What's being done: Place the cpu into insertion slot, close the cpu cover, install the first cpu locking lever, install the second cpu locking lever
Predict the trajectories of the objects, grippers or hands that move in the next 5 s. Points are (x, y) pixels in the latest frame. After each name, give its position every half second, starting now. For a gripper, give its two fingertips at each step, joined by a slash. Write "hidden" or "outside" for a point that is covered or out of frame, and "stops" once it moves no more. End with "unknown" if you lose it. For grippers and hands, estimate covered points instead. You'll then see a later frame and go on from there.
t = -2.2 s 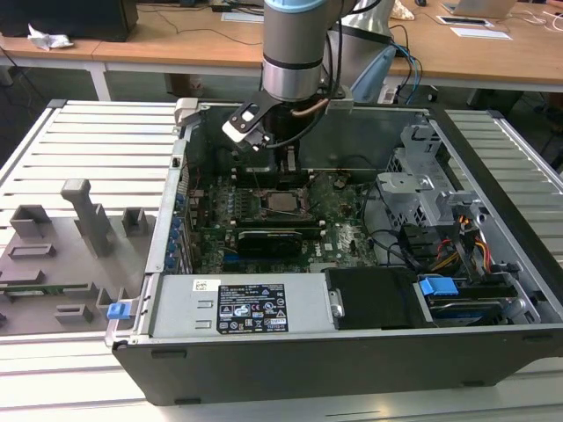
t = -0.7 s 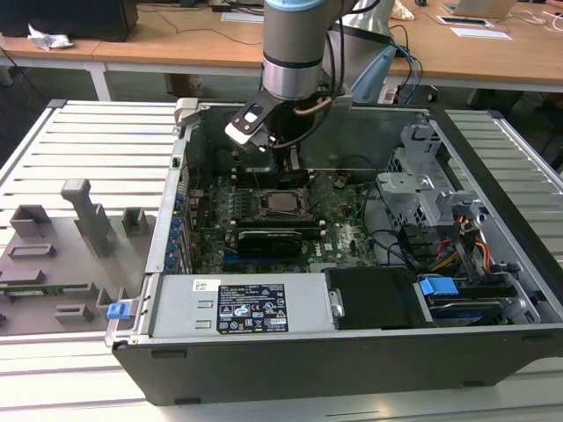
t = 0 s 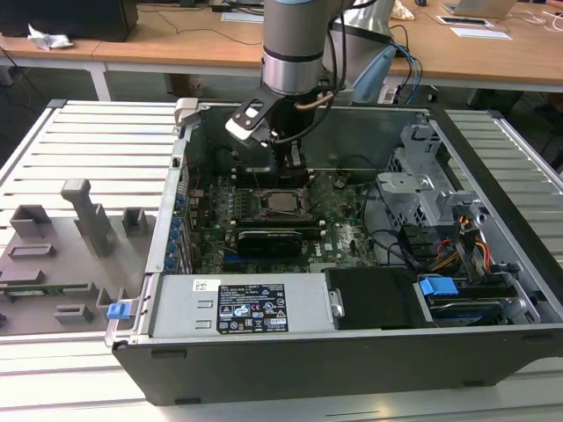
gripper: (283, 187)/(283, 187) (283, 184)/(283, 183) (287, 182)/(287, 182) (288, 179)/(288, 179) (289, 174)/(289, 174) (290, 173)/(290, 173) (293, 173)/(293, 173) (294, 173)/(294, 173) (296, 173)/(296, 173) (299, 173)/(299, 172) (301, 173)/(301, 172)

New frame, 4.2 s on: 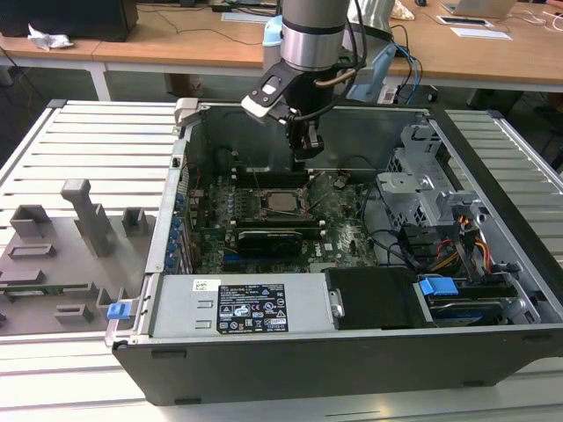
gripper: (297, 173)/(297, 173) (300, 173)/(300, 172) (303, 173)/(303, 172) (304, 172)/(304, 172) (306, 172)/(306, 172) (309, 172)/(309, 172) (320, 172)/(319, 172) (324, 173)/(324, 173) (327, 174)/(327, 174) (328, 174)/(328, 174) (332, 175)/(332, 174)

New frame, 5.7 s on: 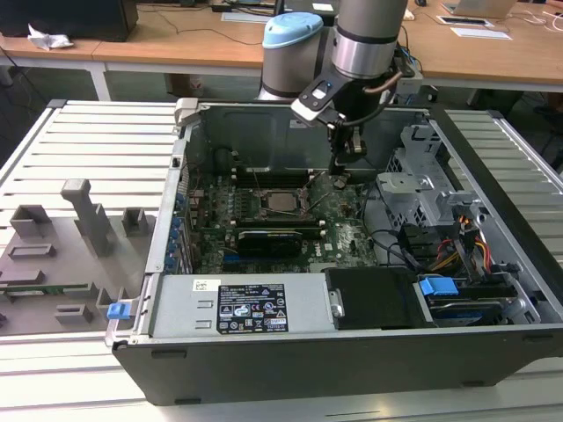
metal CPU cover: (315, 192) (315, 192) (315, 192) (315, 192) (314, 192) (311, 191) (308, 190) (305, 190) (301, 189) (298, 189) (296, 189)
gripper: (336, 176)/(336, 176) (336, 177)/(336, 176) (336, 177)/(336, 177) (336, 178)/(336, 178) (337, 179)/(337, 179) (339, 181)/(339, 181) (331, 185)/(331, 184) (319, 185)/(319, 185) (312, 186)/(312, 186) (305, 188)/(304, 188) (298, 189)/(298, 189)

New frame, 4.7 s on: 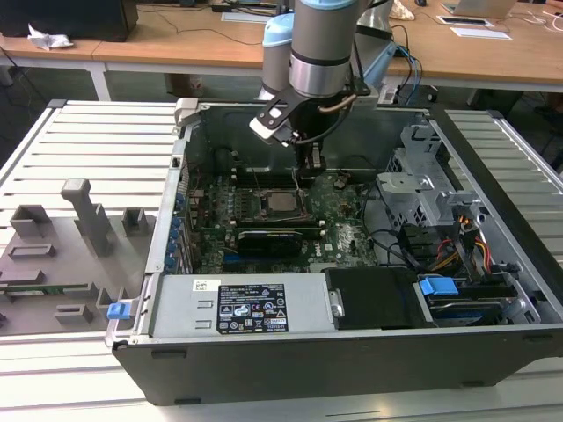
metal CPU cover: (297, 189) (295, 190) (292, 190) (290, 191) (289, 191) (289, 191) (288, 192) (286, 194) (283, 199) stops
gripper: (302, 189)/(302, 188) (295, 190)/(295, 190) (290, 191)/(290, 191) (293, 193)/(293, 193) (296, 193)/(296, 192) (296, 188)/(296, 188) (291, 188)/(291, 188) (282, 188)/(282, 188) (278, 189)/(278, 189) (277, 192)/(277, 192) (273, 197)/(273, 196)

